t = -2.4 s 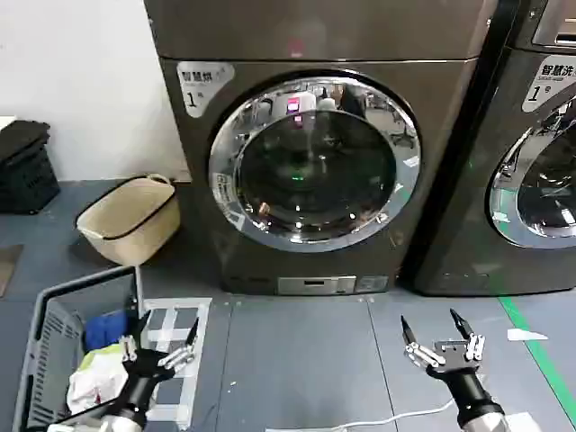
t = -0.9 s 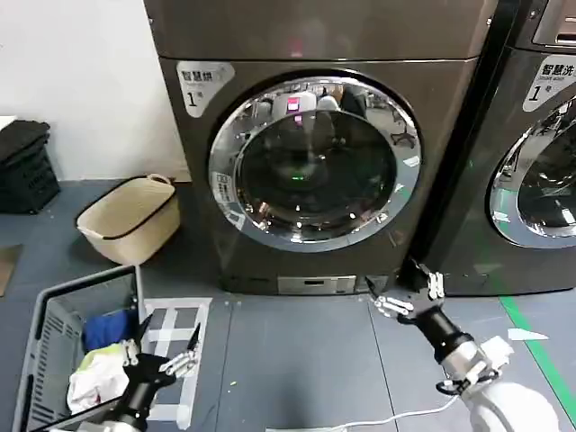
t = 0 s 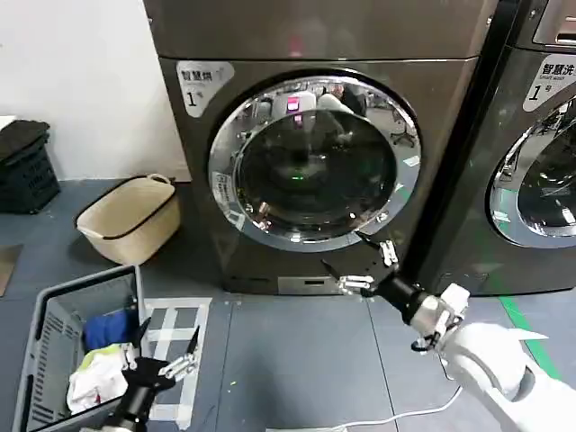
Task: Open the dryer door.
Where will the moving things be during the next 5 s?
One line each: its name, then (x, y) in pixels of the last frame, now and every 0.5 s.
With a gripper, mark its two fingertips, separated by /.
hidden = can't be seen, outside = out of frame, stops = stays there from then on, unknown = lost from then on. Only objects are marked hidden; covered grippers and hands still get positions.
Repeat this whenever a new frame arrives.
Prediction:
right gripper: (320, 259)/(355, 231) (298, 245)/(332, 216) (282, 240)/(316, 212) (268, 235)/(300, 207) (259, 233)/(289, 204) (250, 231)/(280, 204) (242, 227)/(271, 200) (234, 222)/(262, 196) (228, 217)/(256, 192) (224, 213)/(250, 188) (218, 212)/(244, 186)

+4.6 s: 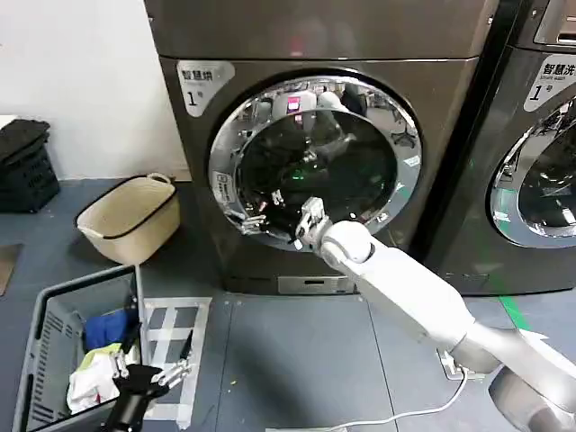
round chrome and glass dryer door: (314, 163) (314, 163) (314, 163) (314, 163) (313, 164) (312, 170) (311, 180) (309, 192) (312, 203) (326, 213) (339, 221)
left gripper: (141, 322)/(193, 329) (141, 322)/(193, 329) (141, 322)/(193, 329) (141, 322)/(193, 329) (141, 321)/(193, 328) (138, 319)/(190, 325) (125, 311)/(179, 318) (107, 302)/(160, 310) (120, 283)/(168, 293) (153, 268)/(198, 286) (189, 256)/(228, 283)
right gripper: (223, 212)/(249, 187) (217, 212)/(242, 186) (211, 213)/(235, 186) (208, 214)/(232, 186) (206, 220)/(230, 188) (202, 231)/(227, 197) (202, 254)/(226, 213) (211, 285)/(234, 237) (228, 323)/(251, 266) (265, 331)/(284, 271) (304, 335)/(319, 274)

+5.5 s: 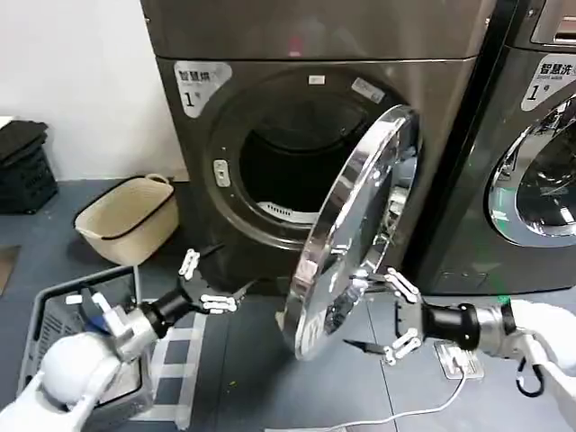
round chrome and glass dryer door: (353, 229) (355, 230) (359, 233) (394, 247) (419, 256) (476, 264) (505, 260) (524, 249) (529, 236) (528, 231) (527, 232)
left gripper: (224, 245)/(257, 280) (258, 250)/(282, 292) (292, 249)/(315, 288) (317, 253)/(345, 294) (351, 251)/(376, 292) (397, 256)/(421, 301) (426, 249)/(448, 294) (445, 238)/(468, 284) (443, 231)/(466, 274) (454, 238)/(480, 282) (435, 254)/(469, 303)
right gripper: (343, 340)/(354, 277) (419, 337)/(440, 284) (544, 345)/(574, 293) outside outside outside outside outside outside outside outside

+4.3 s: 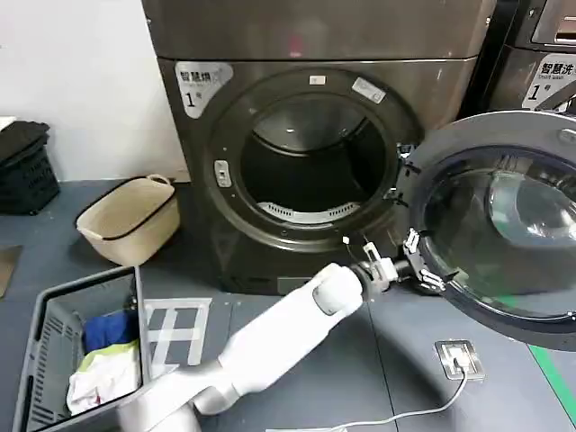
left gripper: (436, 230)/(460, 271) (480, 250)/(510, 300) (369, 259)/(407, 307) (245, 257)/(281, 280) (144, 273)/(187, 273) (110, 313)/(144, 301) (87, 340)/(116, 318) (65, 367)/(87, 336) (63, 376)/(86, 342) (61, 383)/(86, 347) (61, 384)/(87, 348)

